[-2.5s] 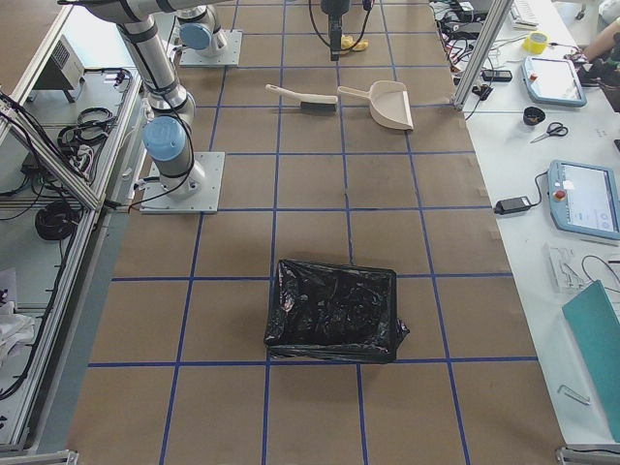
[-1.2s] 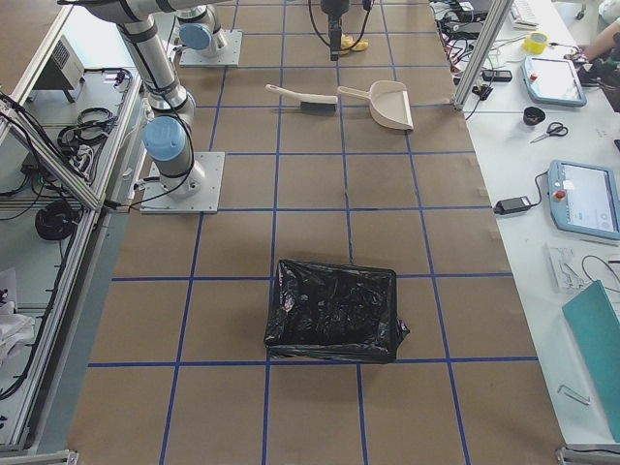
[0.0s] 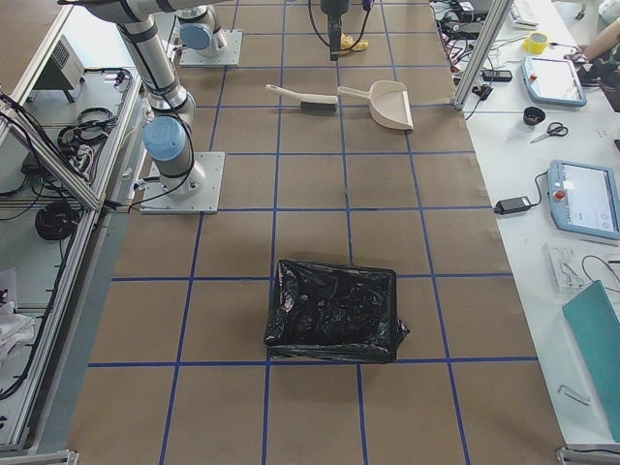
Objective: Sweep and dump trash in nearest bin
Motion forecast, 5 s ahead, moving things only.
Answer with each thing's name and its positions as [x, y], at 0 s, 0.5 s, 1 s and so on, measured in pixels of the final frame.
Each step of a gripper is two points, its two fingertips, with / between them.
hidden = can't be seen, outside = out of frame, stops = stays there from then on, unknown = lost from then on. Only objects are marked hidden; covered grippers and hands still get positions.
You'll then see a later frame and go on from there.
beige dustpan: [387, 104] [387, 104] [387, 104] [387, 104] [387, 104] [387, 104] [387, 104] [387, 103] [387, 101] [399, 68] [393, 48]
robot's left gripper: outside outside/[341, 10] [359, 18]/[361, 31] [373, 42]/[376, 55] [372, 67]/[375, 80] [357, 85]/[358, 97] [351, 89]/[351, 100] [348, 94]/[348, 100] [350, 91]/[350, 96] [361, 60]/[360, 65] [363, 32]/[360, 37]
robot's right gripper: [334, 41]/[334, 60] [333, 42]/[334, 62] [322, 50]/[323, 70] [299, 60]/[299, 78] [284, 74]/[283, 91] [280, 77]/[277, 93] [276, 86]/[273, 99] [272, 91]/[270, 102] [271, 94]/[270, 100] [272, 94]/[272, 95] [271, 93]/[271, 95]

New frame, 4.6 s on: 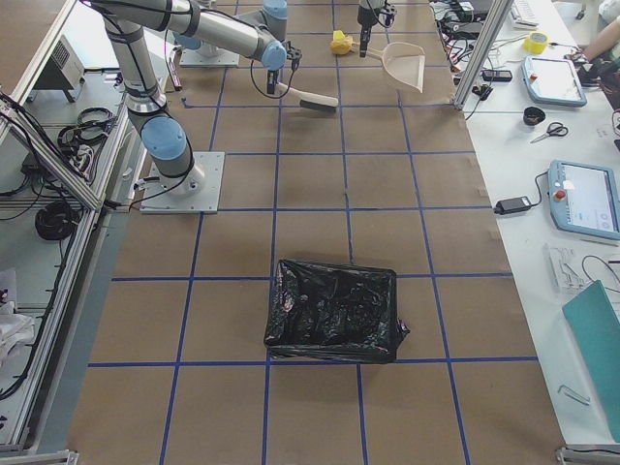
beige hand brush: [310, 98] [307, 99] [304, 99] [305, 98] [310, 93] [315, 89] [323, 72] [330, 55] [331, 48] [333, 44] [336, 43]
beige dustpan: [400, 64] [392, 46] [384, 29] [373, 17] [359, 11] [345, 5] [344, 9] [344, 14] stops
robot's left gripper: [362, 56]/[361, 61] [363, 30]/[359, 34] [362, 11]/[356, 13] outside outside outside outside outside outside stops
robot's right gripper: [272, 94]/[272, 95] [271, 94]/[271, 95] [271, 91]/[269, 99] [270, 93]/[268, 100] [271, 94]/[270, 98] [280, 84]/[279, 88] [290, 65]/[289, 68] [298, 50]/[298, 53] [301, 40]/[300, 43] [299, 36]/[298, 39] [301, 35]/[298, 38]

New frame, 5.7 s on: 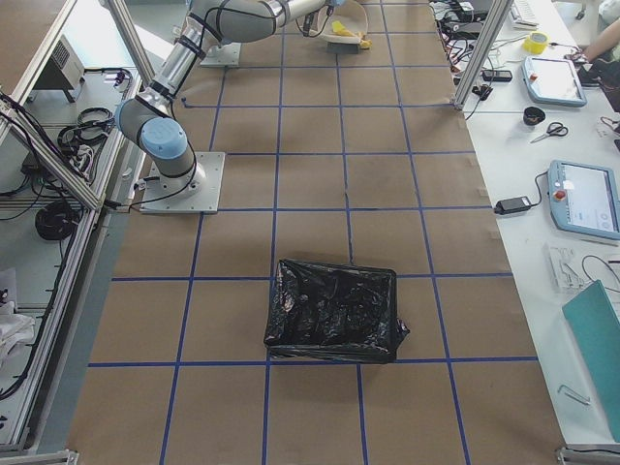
beige hand brush: [340, 41] [338, 34] [339, 28] [341, 22] [339, 32] [335, 50] [323, 72] [316, 81] [309, 90] [304, 97] [302, 96]
yellow sponge piece: [338, 27] [336, 21] [335, 17] [335, 14] [337, 13] [339, 13] [340, 5] hidden hidden hidden hidden
round yellow-brown bun: [344, 35] [343, 28] [342, 23] [342, 20] [342, 19] [341, 19] [342, 11] hidden hidden hidden hidden
small croissant: [363, 42] [363, 33] [363, 29] [362, 28] [362, 28] [362, 28] [367, 18] hidden hidden hidden hidden
robot's right gripper: [306, 35]/[305, 39] [309, 39]/[310, 43] [310, 38]/[312, 42] [308, 27]/[309, 32] [308, 32]/[308, 36] [301, 46]/[301, 50] [288, 68]/[288, 72] [279, 82]/[278, 86] [274, 87]/[273, 91] [269, 90]/[268, 94] [268, 90]/[267, 95]

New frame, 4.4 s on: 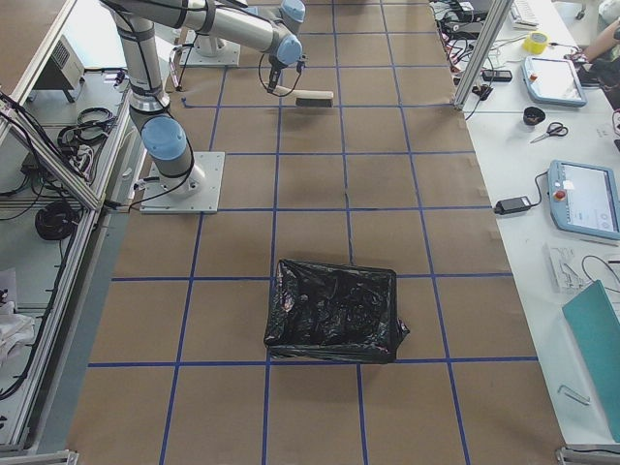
robot's right gripper: [270, 90]/[269, 94] [267, 90]/[266, 95] [271, 85]/[268, 97] [281, 75]/[279, 88] [294, 41]/[291, 58] [307, 36]/[305, 54] [327, 44]/[324, 64] stops

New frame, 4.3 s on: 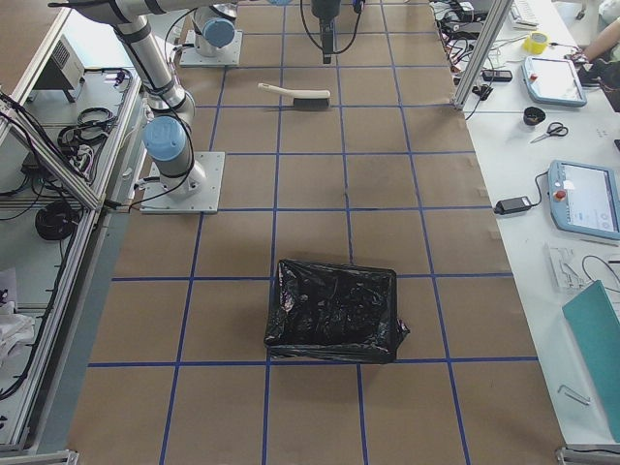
beige dustpan: hidden hidden hidden [427, 46] [412, 63] [402, 76] [394, 88] [391, 92] [389, 95] [386, 97] [385, 99]
robot's left gripper: outside outside [407, 14]/[405, 18] [387, 39]/[386, 43] [374, 53]/[374, 58] [364, 67]/[365, 72] [358, 76]/[358, 80] [354, 80]/[354, 85] [352, 83]/[353, 88] [350, 86]/[350, 91] [349, 86]/[350, 92]

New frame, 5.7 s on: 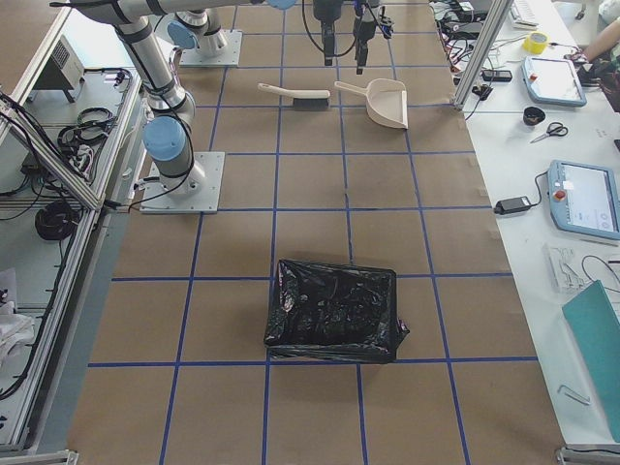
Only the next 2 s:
robot's left gripper: [356, 63]/[358, 76] [362, 27]/[364, 40] outside/[348, 12] outside outside

